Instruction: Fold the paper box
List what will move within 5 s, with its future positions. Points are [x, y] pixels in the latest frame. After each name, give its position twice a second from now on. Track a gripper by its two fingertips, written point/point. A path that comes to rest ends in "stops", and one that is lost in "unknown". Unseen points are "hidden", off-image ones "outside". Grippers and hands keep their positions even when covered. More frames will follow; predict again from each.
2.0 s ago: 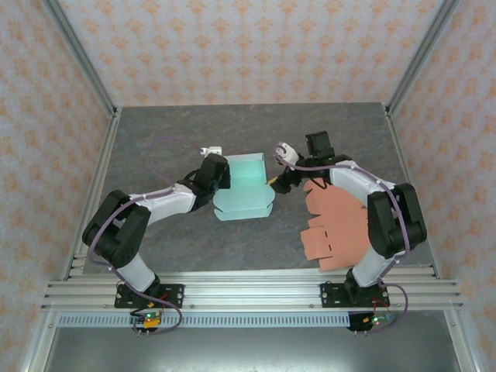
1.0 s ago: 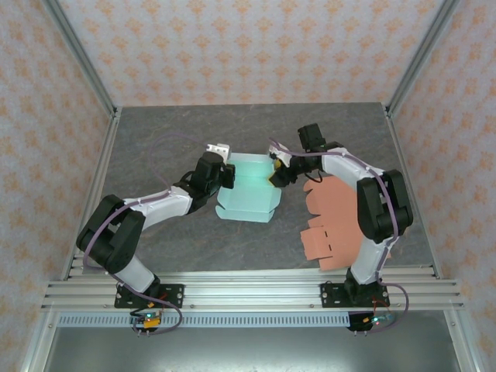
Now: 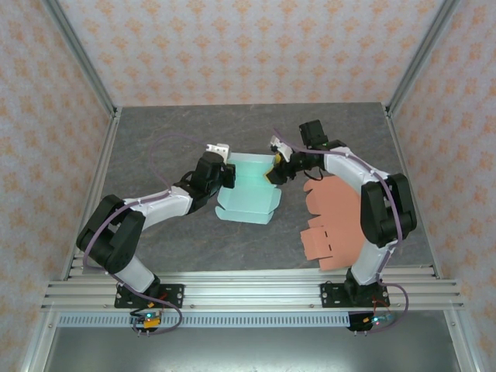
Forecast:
mint green paper box: [249, 188] [248, 166] [245, 153] [243, 146] [249, 145] [261, 151] [266, 170] [268, 179] [265, 182] [266, 170] [268, 154]
robot's left gripper: [231, 166]/[231, 166] [221, 156]/[221, 156] [220, 154]/[220, 154] [220, 157]/[220, 157] [217, 169]/[230, 147] [194, 156]/[213, 139] [226, 166]/[245, 162] [237, 170]/[246, 172] [238, 172]/[246, 173] [243, 165]/[249, 164] [239, 152]/[245, 148]
robot's right gripper: [264, 177]/[269, 166] [279, 138]/[305, 132] [267, 150]/[286, 163] [254, 151]/[266, 158] [259, 151]/[260, 151] [279, 151]/[279, 151] [286, 158]/[286, 157] [285, 168]/[285, 168] [284, 169]/[284, 169] [284, 160]/[293, 149] [310, 138]/[323, 139]

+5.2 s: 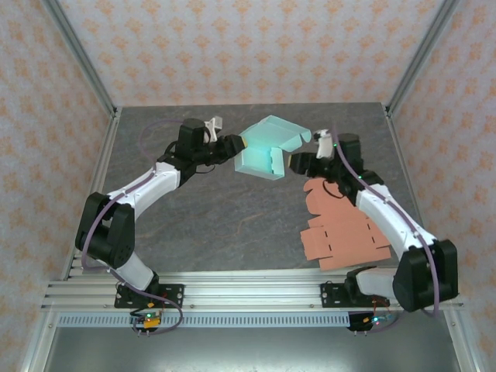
mint green paper box: [268, 147] [269, 139] [268, 138] [269, 138] [270, 138] [270, 139] [270, 139] [269, 139] [269, 139] [271, 138] [276, 140]
robot's left gripper: [239, 148]/[245, 144] [240, 147]/[246, 142] [239, 147]/[245, 142] [241, 147]/[247, 143] [242, 148]/[249, 145] [243, 149]/[249, 146] [243, 149]/[250, 146] [243, 149]/[249, 146] [242, 148]/[249, 145] [241, 147]/[248, 144] [249, 144]/[256, 142]
robot's right gripper: [290, 159]/[301, 159] [279, 158]/[289, 159] [274, 155]/[281, 157] [269, 161]/[274, 162] [269, 158]/[280, 161] [269, 151]/[280, 154] [276, 151]/[284, 154] [272, 155]/[278, 157] [271, 159]/[275, 160] [272, 156]/[274, 157] [281, 151]/[291, 154]

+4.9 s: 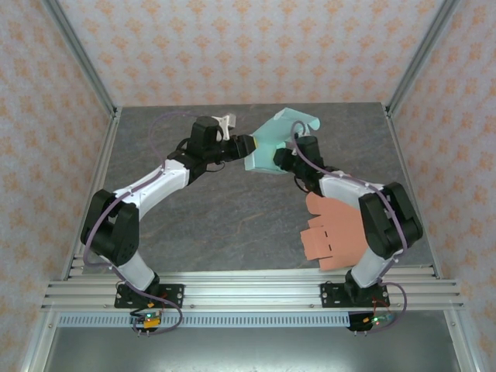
mint green paper box: [276, 140] [278, 138] [279, 136] [270, 117] [268, 108] stops
robot's left gripper: [248, 146]/[256, 143] [249, 144]/[257, 142] [250, 144]/[257, 142] [244, 133]/[248, 127] [246, 128]/[248, 120] [246, 130]/[247, 122] stops
robot's right gripper: [278, 154]/[286, 156] [286, 147]/[296, 149] [280, 149]/[292, 153] [302, 140]/[303, 157] [295, 113]/[285, 130] [289, 114]/[282, 128] [283, 119]/[279, 129] [292, 115]/[286, 131] [290, 111]/[284, 125] [286, 114]/[281, 127] [284, 117]/[281, 126]

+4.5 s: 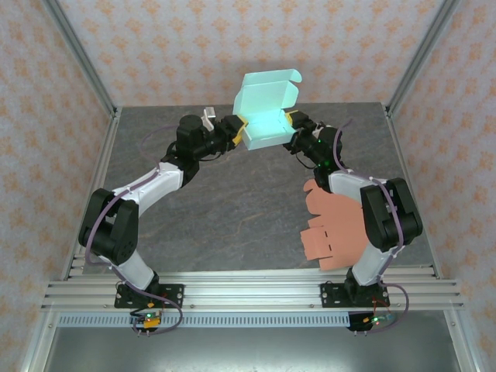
mint green paper box: [267, 109] [266, 111] [266, 114] [261, 133] [253, 158] [249, 161] [245, 163] [243, 165] [238, 166] [235, 164] [241, 166]
robot's left gripper: [244, 130]/[246, 122] [244, 132]/[246, 124] [243, 135]/[246, 127] [233, 140]/[237, 133] [231, 166]/[237, 161] [221, 168]/[238, 164] [206, 160]/[226, 159] [205, 156]/[219, 157] [212, 157]/[222, 157] [214, 163]/[228, 162] [200, 146]/[217, 147]
robot's right gripper: [286, 114]/[281, 127] [284, 117]/[281, 126] [283, 121]/[282, 130] [288, 126]/[292, 140] [290, 147]/[304, 148] [281, 157]/[296, 155] [268, 155]/[281, 152] [263, 152]/[272, 151] [261, 153]/[264, 153] [261, 157]/[262, 157] [266, 151]/[268, 150]

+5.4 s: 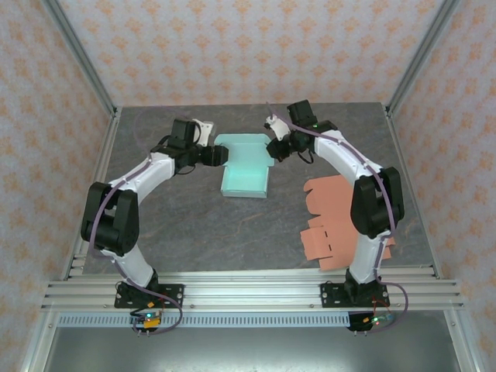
mint green paper box: [245, 164] [248, 168] [250, 173] [252, 173] [254, 168] [256, 163] [259, 165] [263, 168] [261, 169] stops
robot's left gripper: [211, 151]/[226, 154] [220, 155]/[222, 156] [230, 164]/[232, 164] [232, 173]/[234, 173] [231, 168]/[232, 168] [230, 165]/[231, 165] [233, 165]/[235, 166] [236, 167]/[238, 167] [230, 170]/[243, 174] [212, 152]/[231, 152] [210, 144]/[222, 130]
robot's right gripper: [269, 151]/[270, 150] [269, 151]/[270, 151] [274, 158]/[275, 158] [274, 169]/[276, 169] [270, 171]/[275, 171] [278, 160]/[294, 164] [282, 130]/[292, 152] [276, 144]/[284, 160] [277, 160]/[282, 170] [282, 147]/[293, 166] [290, 138]/[299, 157]

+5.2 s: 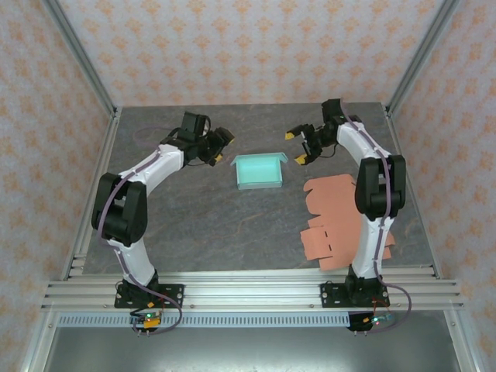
robot's left gripper: [222, 154]/[232, 140] [236, 161]/[243, 148] [237, 162]/[241, 156] [233, 180]/[237, 176] [229, 182]/[236, 178] [225, 177]/[237, 172] [240, 176]/[245, 174] [238, 169]/[240, 168] [239, 169]/[241, 168] [237, 167]/[238, 166] [236, 167]/[238, 166]
robot's right gripper: [286, 140]/[295, 158] [272, 145]/[279, 160] [274, 158]/[280, 169] [276, 165]/[285, 178] [278, 169]/[288, 177] [279, 177]/[289, 182] [276, 174]/[286, 179] [279, 168]/[289, 180] [275, 160]/[283, 174] [275, 158]/[283, 173] [268, 156]/[273, 168]

